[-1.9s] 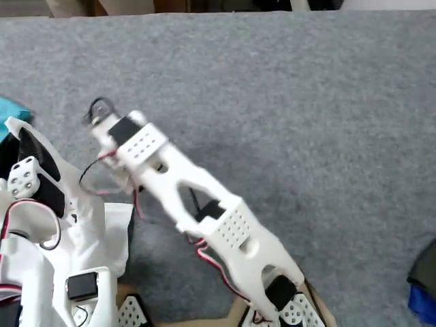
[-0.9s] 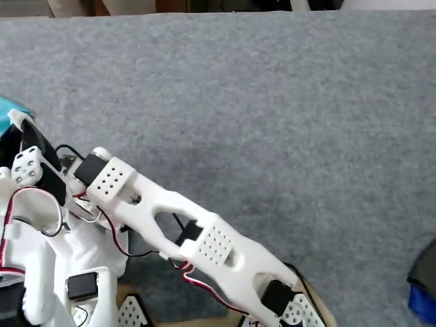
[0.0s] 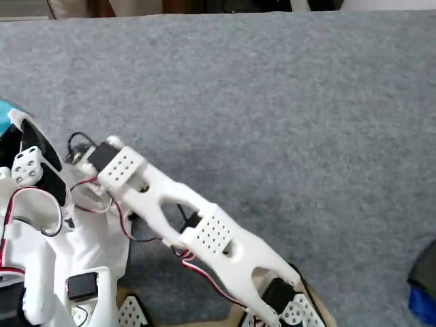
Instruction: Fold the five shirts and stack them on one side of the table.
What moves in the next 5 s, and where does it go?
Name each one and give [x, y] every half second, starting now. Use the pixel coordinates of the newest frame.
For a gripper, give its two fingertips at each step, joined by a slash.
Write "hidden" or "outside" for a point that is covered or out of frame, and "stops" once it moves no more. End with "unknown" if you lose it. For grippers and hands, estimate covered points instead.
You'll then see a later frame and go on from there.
white printed T-shirt: [83, 213] [84, 213] [84, 213] [89, 206] [127, 170] [172, 158] [173, 155] [172, 156] [171, 158] stops
left gripper: [25, 120]/[14, 125] [25, 120]/[14, 125] [25, 120]/[14, 125] [24, 120]/[14, 125] [34, 119]/[25, 123] [61, 125]/[54, 128] [55, 133]/[48, 137] [53, 136]/[46, 140] [51, 139]/[44, 143] [51, 143]/[43, 146] [52, 146]/[45, 149]
right gripper: [119, 211]/[132, 218] [98, 210]/[119, 221] [109, 211]/[119, 217] [123, 193]/[130, 198] [176, 158]/[183, 162] [230, 139]/[238, 141] [199, 119]/[219, 126] [193, 154]/[209, 167] [187, 188]/[199, 207] [182, 215]/[190, 239] [179, 213]/[187, 236]

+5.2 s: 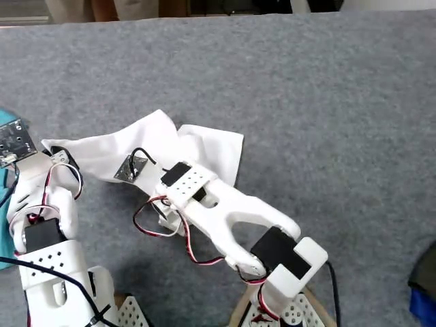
white printed T-shirt: [168, 159] [168, 159] [161, 157] [167, 146] [190, 151] [201, 164] [204, 141] [199, 138] [198, 135] [196, 129] [199, 136]
left gripper: [52, 146]/[45, 149] [52, 146]/[45, 149] [43, 137]/[34, 140] [22, 125]/[10, 128] [7, 131]/[0, 138] [17, 111]/[13, 118] [59, 74]/[49, 79] [88, 78]/[81, 83] [91, 72]/[84, 77] [83, 67]/[76, 73] [96, 89]/[88, 93]
right gripper: [178, 213]/[186, 234] [189, 209]/[193, 217] [201, 163]/[206, 170] [260, 95]/[269, 98] [356, 67]/[372, 66] [388, 46]/[405, 47] [314, 13]/[327, 11] [258, 30]/[267, 27] [253, 20]/[261, 18] [250, 5]/[259, 3] [248, 17]/[257, 15]

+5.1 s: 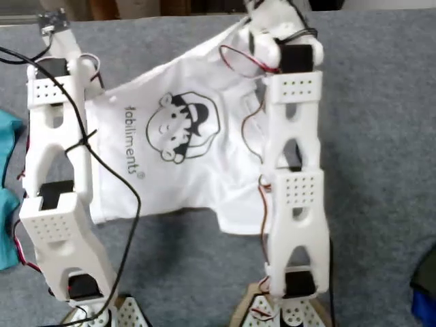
white printed T-shirt: [200, 138] [199, 145] [199, 155] [200, 168] [201, 169] [202, 171] [204, 172] [204, 172] [202, 172] [198, 172] [198, 172]
left gripper: [99, 95]/[92, 99] [97, 100]/[89, 103] [95, 120]/[87, 122] [96, 145]/[89, 146] [99, 168]/[92, 168] [102, 182]/[94, 182] [103, 186]/[95, 186] [105, 190]/[96, 190] [111, 185]/[86, 188] [118, 162]/[81, 168] [122, 152]/[105, 155]
right gripper: [248, 21]/[256, 19] [243, 55]/[251, 53] [256, 94]/[264, 95] [271, 143]/[278, 144] [274, 170]/[282, 171] [285, 192]/[292, 192] [291, 204]/[299, 204] [290, 204]/[298, 206] [288, 197]/[301, 199] [279, 172]/[298, 175] [265, 138]/[282, 140]

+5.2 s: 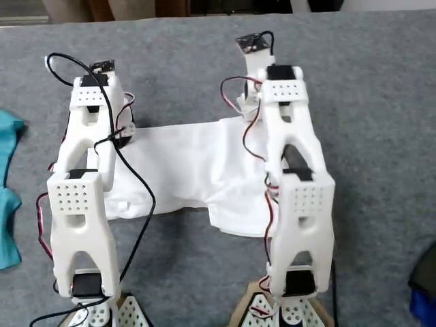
white printed T-shirt: [198, 172] [194, 168] [191, 166] [191, 166] [191, 166] [191, 166] [191, 166] [191, 166] [190, 166] [190, 166] [183, 161]
left gripper: [124, 148]/[114, 150] [113, 147]/[105, 148] [102, 147]/[95, 147] [107, 141]/[99, 142] [107, 163]/[98, 164] [95, 196]/[84, 199] [84, 202]/[74, 206] [79, 201]/[69, 205] [74, 204]/[64, 209] [70, 208]/[60, 213] [67, 207]/[57, 212]
right gripper: [260, 125]/[275, 125] [267, 122]/[278, 122] [267, 119]/[275, 120] [261, 92]/[271, 92] [254, 93]/[264, 94] [251, 166]/[259, 175] [250, 221]/[253, 238] [246, 229]/[248, 246] [243, 227]/[245, 239] [239, 225]/[241, 233] [240, 189]/[242, 197]

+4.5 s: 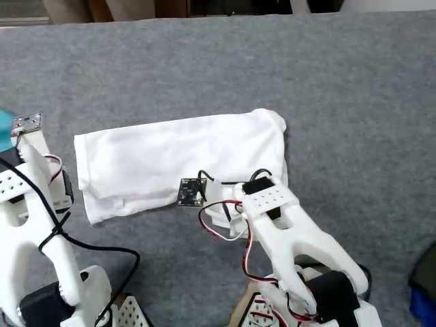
white printed T-shirt: [190, 166] [183, 161] [175, 157] [174, 155] [174, 159] [174, 159] [174, 159] [174, 159] [175, 160] [164, 160] [167, 157]
left gripper: [70, 208]/[60, 213] [67, 207]/[57, 212] [64, 206]/[54, 211] [64, 206]/[54, 211] [64, 206]/[54, 211] [75, 196]/[60, 203] [86, 185]/[66, 194] [95, 188]/[74, 197] [94, 193]/[80, 199] [72, 180]/[63, 183] [90, 157]/[81, 158]
right gripper: [239, 225]/[241, 233] [240, 189]/[242, 197] [241, 153]/[243, 160] [232, 132]/[234, 139] [234, 135]/[237, 142] [235, 139]/[238, 147] [236, 144]/[238, 151] [236, 144]/[238, 152] [236, 144]/[239, 151] [248, 132]/[253, 143] [286, 132]/[293, 143]

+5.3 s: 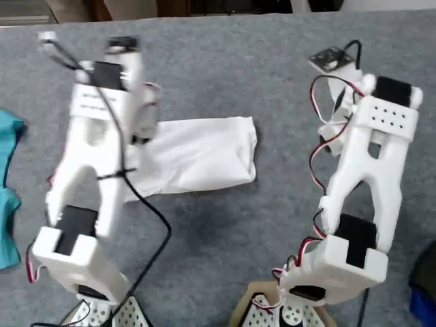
white printed T-shirt: [188, 155] [194, 153] [200, 150] [203, 149] [206, 149] [204, 155] stops
left gripper: [144, 143]/[135, 143] [186, 140]/[177, 139] [227, 136]/[219, 134] [250, 139]/[240, 136] [261, 147]/[247, 143] [264, 121]/[238, 123] [188, 140]/[180, 139] [193, 158]/[185, 156] [218, 137]/[210, 136] [224, 104]/[215, 104] [206, 136]/[198, 134]
right gripper: [326, 147]/[334, 154] [331, 138]/[340, 143] [337, 129]/[346, 133] stops

